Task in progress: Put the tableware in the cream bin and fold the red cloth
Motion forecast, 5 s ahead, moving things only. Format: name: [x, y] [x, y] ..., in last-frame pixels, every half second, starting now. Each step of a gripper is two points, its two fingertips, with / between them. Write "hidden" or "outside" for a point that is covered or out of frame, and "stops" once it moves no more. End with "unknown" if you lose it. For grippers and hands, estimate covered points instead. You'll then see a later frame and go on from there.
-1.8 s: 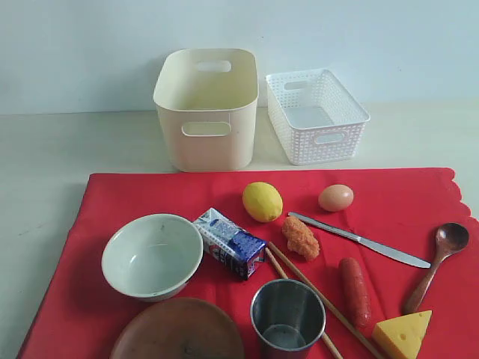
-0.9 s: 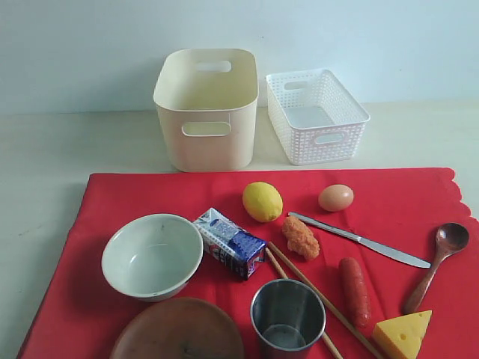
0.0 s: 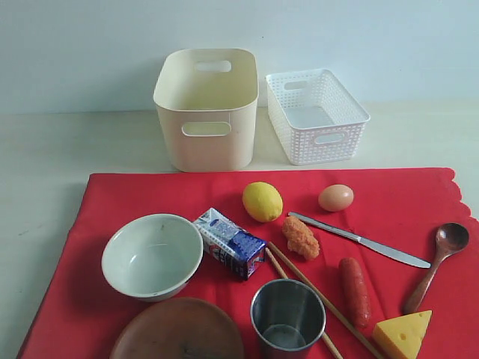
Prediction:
robot's right gripper: outside outside outside outside outside outside outside outside [478, 144]/[478, 144] [436, 152]/[438, 150] [379, 189]/[382, 165]

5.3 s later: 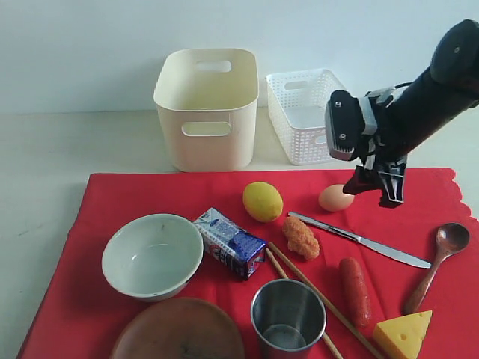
brown egg: [336, 197] [336, 198] [335, 193] [329, 149] [320, 71] [319, 99] [319, 123] [317, 127] [307, 131] [294, 132] [296, 135]
white perforated basket: [317, 117] [317, 117] [317, 117] [317, 117] [317, 117] [317, 117] [317, 118] [317, 119] [316, 121] [308, 122] [308, 122]
robot's right gripper: [349, 193]/[345, 160] [342, 211]/[337, 179] [340, 221]/[335, 197] [329, 175]/[331, 150] [304, 69]/[325, 52] [303, 97]/[324, 89] [303, 128]/[322, 120] [303, 135]/[323, 127] [291, 134]/[319, 130] [275, 121]/[304, 125] [298, 72]/[328, 70]

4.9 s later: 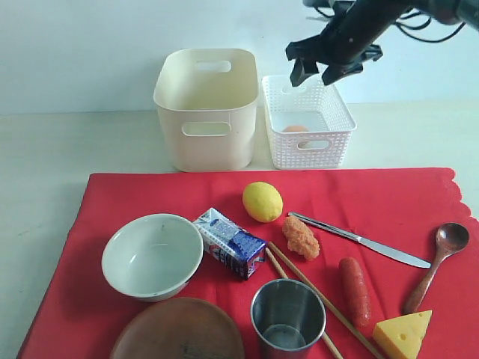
yellow lemon: [263, 202] [263, 202] [263, 202] [263, 202] [263, 202] [263, 202] [262, 201] [261, 190] [254, 156] [272, 94] [305, 53]
robot's right gripper: [293, 82]/[324, 81] [309, 62]/[339, 60] [311, 108]/[341, 106] [262, 120]/[292, 112] [238, 184]/[268, 166] [247, 212]/[281, 191] [250, 223]/[280, 203] [249, 215]/[276, 196] [237, 179]/[266, 162] [240, 106]/[272, 90] [306, 60]/[340, 49]

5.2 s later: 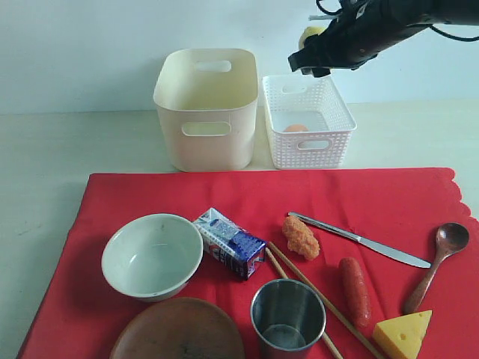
brown egg: [296, 134] [296, 134] [296, 134] [296, 136] [298, 140] [302, 141] [304, 142] [301, 141] [298, 139] stops
yellow lemon: [317, 45] [302, 65] [305, 96] [301, 106] [296, 115] [293, 118] stops
robot's right gripper: [301, 67]/[333, 56] [289, 81]/[316, 70] [292, 111]/[318, 102] [290, 114]/[317, 104] [290, 109]/[321, 97] [300, 90]/[331, 80] [287, 86]/[319, 81] [290, 86]/[324, 82] [312, 108]/[349, 102] [334, 167]/[373, 158] [345, 247]/[384, 234]

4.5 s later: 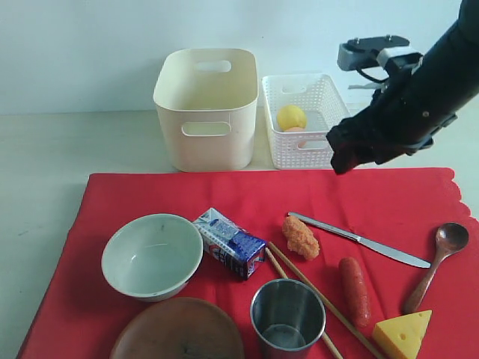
red sausage: [355, 292] [355, 292] [355, 292] [357, 294] [351, 277] [331, 196] [319, 95] [318, 74] [318, 101] [320, 125] [324, 135]
robot's right gripper: [334, 167]/[373, 158] [345, 247]/[384, 234] [341, 274]/[380, 264] [332, 288]/[361, 280] [332, 282]/[354, 275] [308, 195]/[329, 187] [290, 70]/[312, 63] [307, 57]/[327, 49] [299, 96]/[316, 86] [300, 116]/[315, 106] [299, 125]/[322, 110]

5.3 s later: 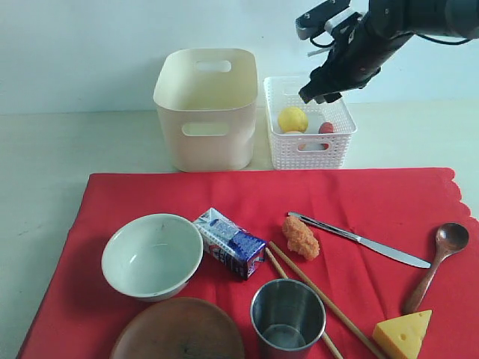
orange fried chicken piece: [301, 238] [301, 238] [301, 238] [301, 238] [304, 231] [306, 143] [309, 85] [315, 99] [316, 114] [313, 129] [311, 144]
robot's right gripper: [316, 99]/[343, 82] [304, 135]/[330, 125] [291, 207]/[317, 194] [282, 242]/[311, 224] [287, 248]/[309, 235] [273, 137]/[298, 126] [300, 69]/[327, 62] [304, 88]/[328, 81] [300, 121]/[320, 112] [301, 129]/[323, 119] [298, 125]/[333, 109]

